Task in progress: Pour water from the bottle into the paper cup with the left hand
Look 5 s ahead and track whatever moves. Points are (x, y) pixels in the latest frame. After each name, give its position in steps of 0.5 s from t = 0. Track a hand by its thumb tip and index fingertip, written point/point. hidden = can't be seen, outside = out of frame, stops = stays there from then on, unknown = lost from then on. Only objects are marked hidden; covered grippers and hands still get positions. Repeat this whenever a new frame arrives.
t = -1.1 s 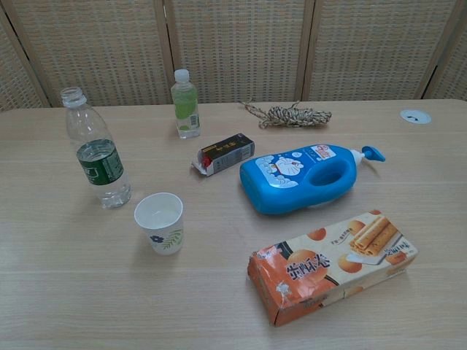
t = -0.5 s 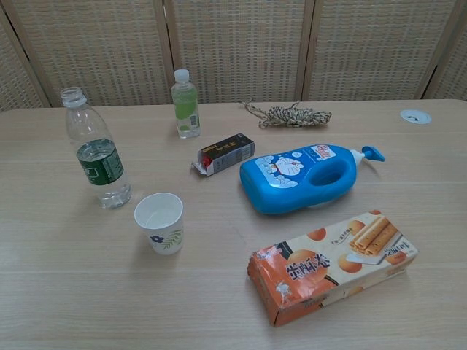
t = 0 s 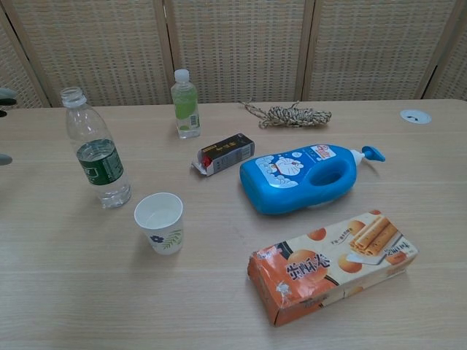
clear water bottle with dark green label: (96, 151) (96, 151) (96, 151) (98, 147) (89, 131) (66, 115) (57, 135) (68, 163) (80, 177) stops
left robot hand: (11, 160)/(16, 93) (79, 166)/(71, 112) (113, 169)/(107, 120) (119, 158)/(115, 122) (109, 140)/(111, 120) (84, 131)/(95, 117) (71, 155)/(83, 127) (77, 184)/(92, 149) (87, 197)/(105, 164) (87, 200)/(109, 168) (85, 197)/(109, 166)

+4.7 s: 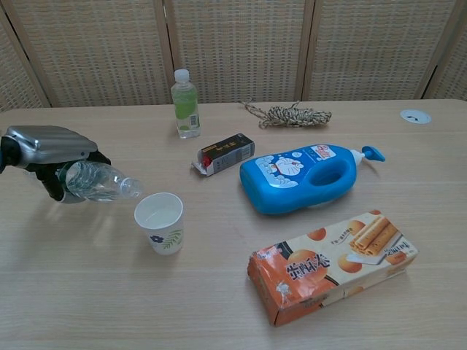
clear water bottle with dark green label: (82, 179) (83, 176) (85, 174) (85, 174) (87, 158) (89, 133) (109, 140) (118, 142) (123, 150) (127, 155) (128, 155)
left robot hand: (85, 199)/(108, 168) (85, 195)/(110, 165) (87, 193)/(112, 162) (87, 193)/(111, 161) (96, 180)/(109, 142) (107, 149)/(116, 132) (129, 151)/(135, 137) (138, 152)/(142, 137) (144, 158)/(147, 140) (149, 169)/(145, 141) (143, 175)/(132, 134)

